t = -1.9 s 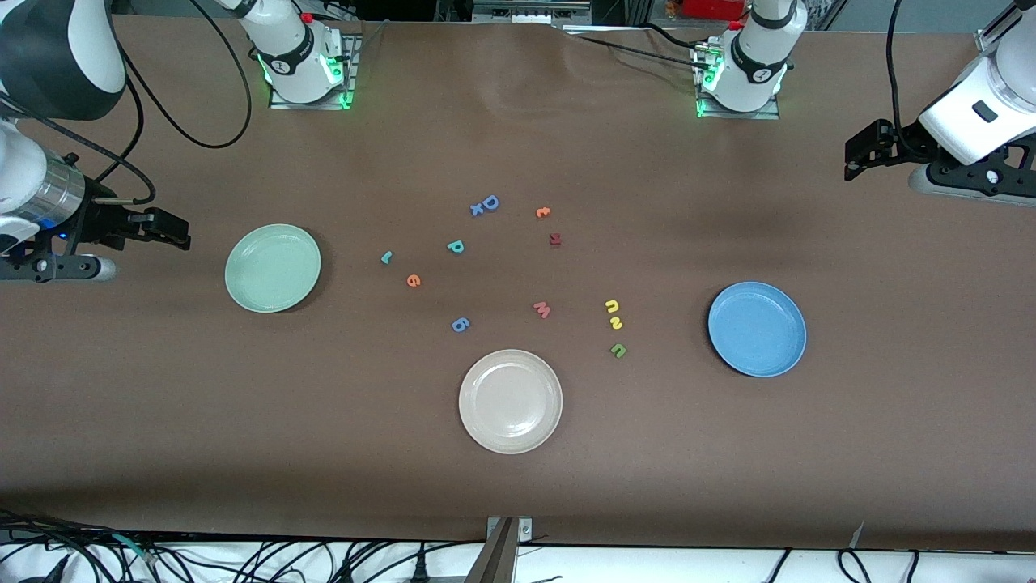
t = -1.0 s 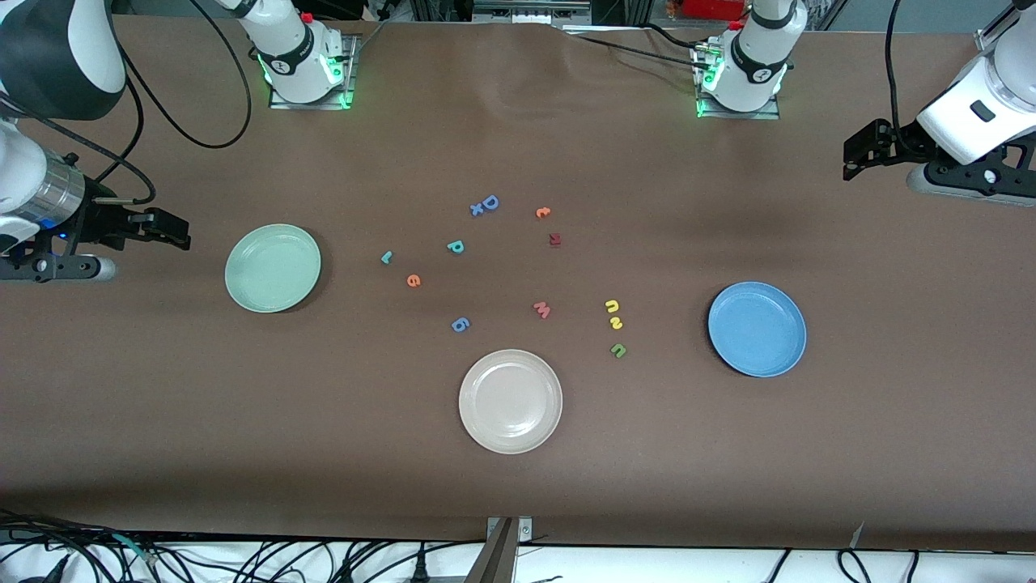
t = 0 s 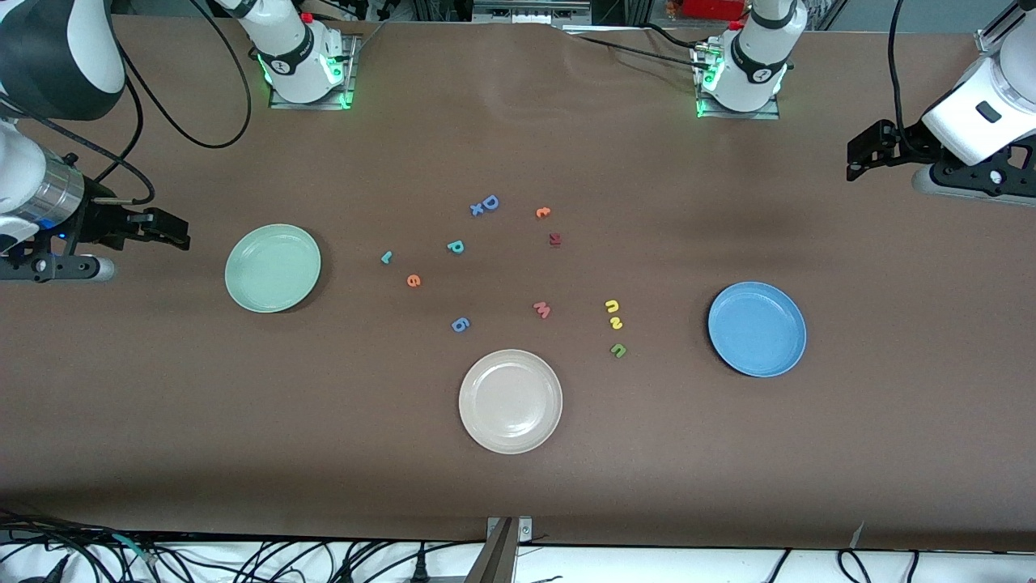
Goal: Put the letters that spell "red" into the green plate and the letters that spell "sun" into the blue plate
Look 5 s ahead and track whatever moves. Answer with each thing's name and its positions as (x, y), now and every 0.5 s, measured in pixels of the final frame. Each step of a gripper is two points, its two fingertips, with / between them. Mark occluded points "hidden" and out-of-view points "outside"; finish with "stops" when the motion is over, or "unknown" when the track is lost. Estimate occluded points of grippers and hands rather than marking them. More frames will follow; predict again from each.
robot's left gripper: (849, 175)/(915, 184) (849, 175)/(915, 184) (848, 175)/(915, 184) (848, 175)/(915, 184) (848, 175)/(915, 184) (848, 175)/(915, 184) (848, 175)/(915, 184) (848, 175)/(915, 184) (848, 175)/(915, 184) (844, 179)/(909, 188) (811, 196)/(872, 207)

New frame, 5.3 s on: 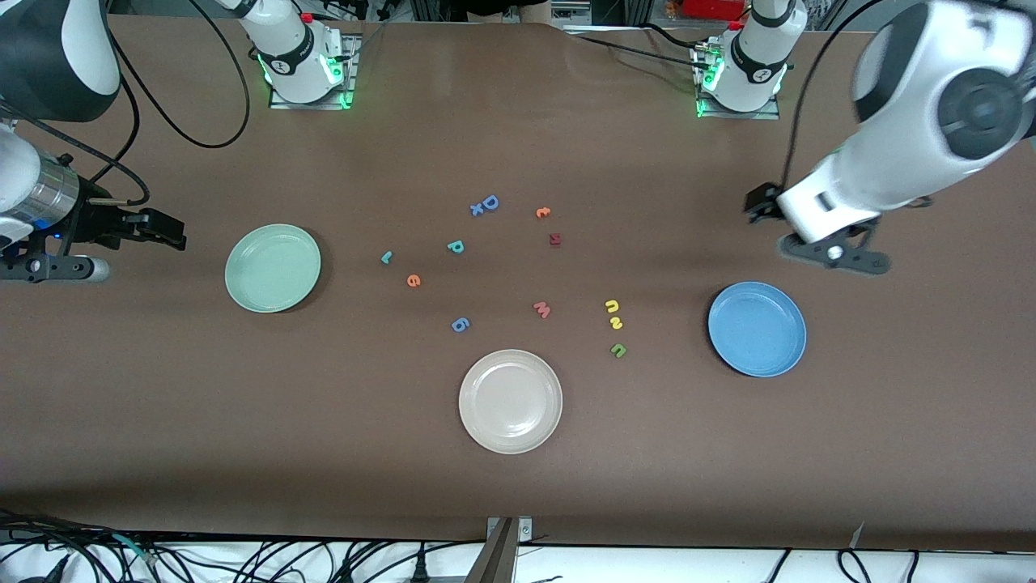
robot's left gripper: (756, 217)/(814, 230) (667, 258)/(719, 265) (627, 295)/(674, 298) (597, 310)/(640, 315) (596, 317)/(634, 323) (599, 318)/(626, 321) (604, 324)/(619, 326) (607, 325)/(619, 327) (642, 323)/(654, 325) (703, 327)/(715, 329) (736, 325)/(749, 328)
robot's right gripper: (123, 244)/(182, 245) (120, 244)/(180, 245) (141, 247)/(198, 246) (201, 253)/(254, 257) (282, 259)/(331, 268) (322, 258)/(366, 267) (352, 251)/(392, 263) (361, 255)/(396, 268) (372, 253)/(398, 265) stops

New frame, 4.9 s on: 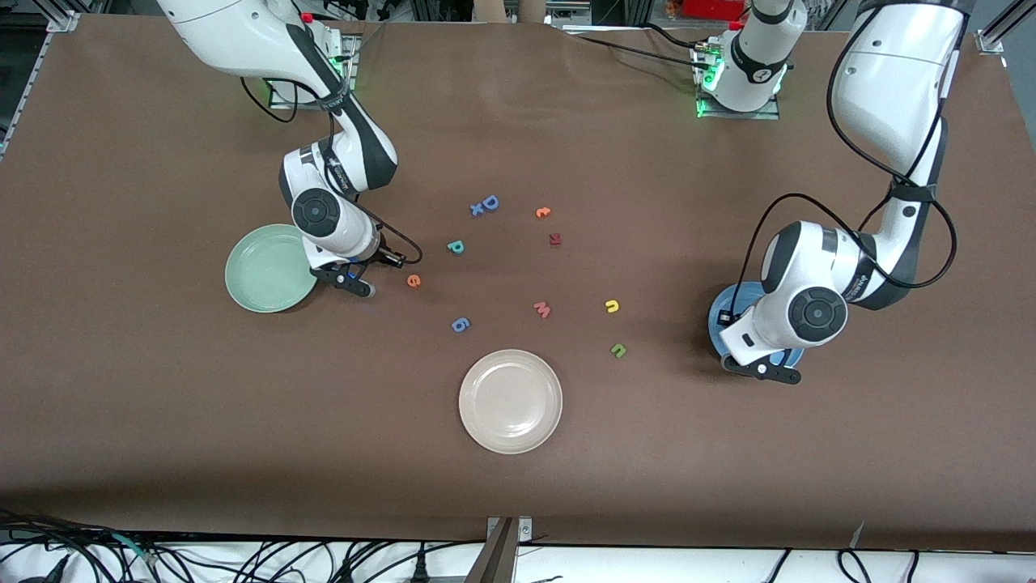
robot's left gripper: (733, 325)/(746, 328) (734, 324)/(746, 326) (725, 321)/(754, 328) (697, 317)/(742, 330) (622, 302)/(666, 310) (581, 303)/(622, 308) (588, 306)/(624, 310) (602, 308)/(617, 310) (613, 312)/(626, 313) (688, 322)/(700, 325) (750, 315)/(761, 320)
robot's right gripper: (378, 255)/(393, 261) (383, 257)/(391, 260) (382, 255)/(389, 258) (342, 251)/(350, 254) (264, 257)/(272, 259) (260, 251)/(268, 252) (247, 254)/(277, 258) (286, 256)/(318, 265) (344, 264)/(386, 273) (393, 277)/(434, 270) (391, 287)/(428, 277)

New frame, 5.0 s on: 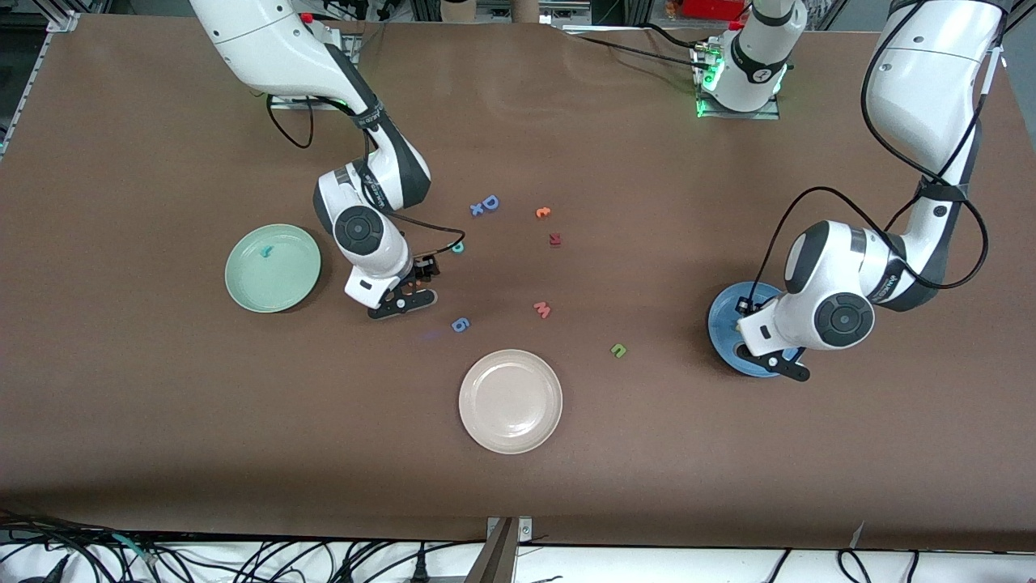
robot's left gripper: (750, 314)/(762, 318) (749, 309)/(772, 318) (713, 308)/(754, 330) (671, 327)/(715, 339) (636, 344)/(679, 347) (602, 345)/(644, 351) (596, 346)/(637, 353) (610, 351)/(629, 354) (614, 354)/(628, 356) (629, 361)/(641, 362) (614, 347)/(629, 348)
robot's right gripper: (392, 287)/(427, 277) (399, 288)/(425, 281) (407, 288)/(422, 283) (409, 287)/(421, 284) (361, 286)/(374, 283) (279, 274)/(292, 272) (276, 268)/(288, 267) (269, 269)/(298, 266) (306, 256)/(350, 258) (398, 232)/(439, 243) (432, 237)/(469, 249)

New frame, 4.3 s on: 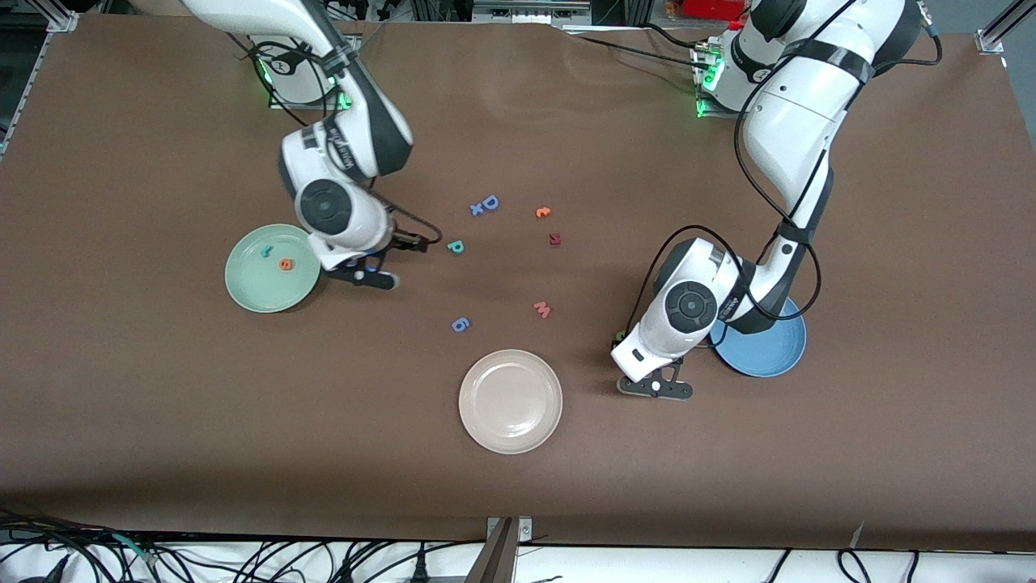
teal letter d: (456, 246) hidden hidden hidden hidden hidden hidden hidden hidden hidden (290, 246)
robot's left gripper: (628, 361)/(641, 363) (614, 353)/(629, 353) (614, 342)/(629, 343) (605, 338)/(629, 338) (615, 336)/(627, 335) (616, 334)/(628, 334) (655, 338)/(668, 338) (721, 328)/(733, 330) (729, 318)/(751, 323) (723, 321)/(766, 333) (750, 294)/(802, 309)
robot's right gripper: (372, 237)/(414, 246) (426, 235)/(464, 248) (434, 239)/(469, 251) (446, 245)/(465, 251) (448, 246)/(463, 251) (448, 246)/(463, 251) (396, 258)/(413, 263) (302, 268)/(320, 269) (266, 246)/(282, 246) (268, 245)/(288, 245) (251, 247)/(290, 246)

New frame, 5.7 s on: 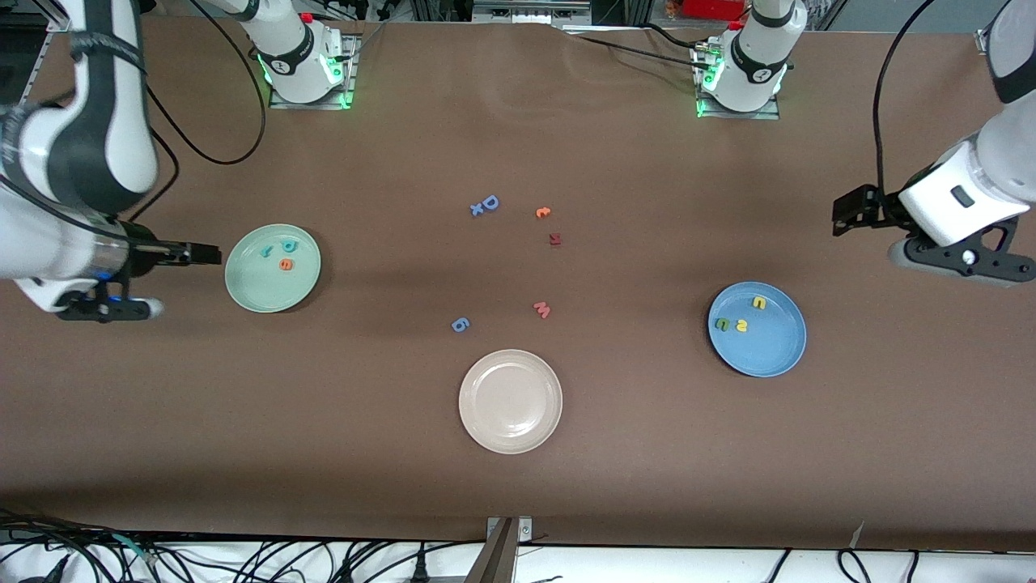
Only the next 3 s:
robot's left gripper: (836, 228)/(902, 241) (833, 194)/(900, 207) (849, 171)/(913, 181) (847, 166)/(911, 177) (852, 170)/(917, 180) stops
robot's right gripper: (164, 257)/(216, 258) (123, 235)/(178, 235) (120, 236)/(175, 238) (108, 241)/(167, 241) (108, 246)/(168, 244) (107, 244)/(167, 241) (94, 243)/(155, 242)

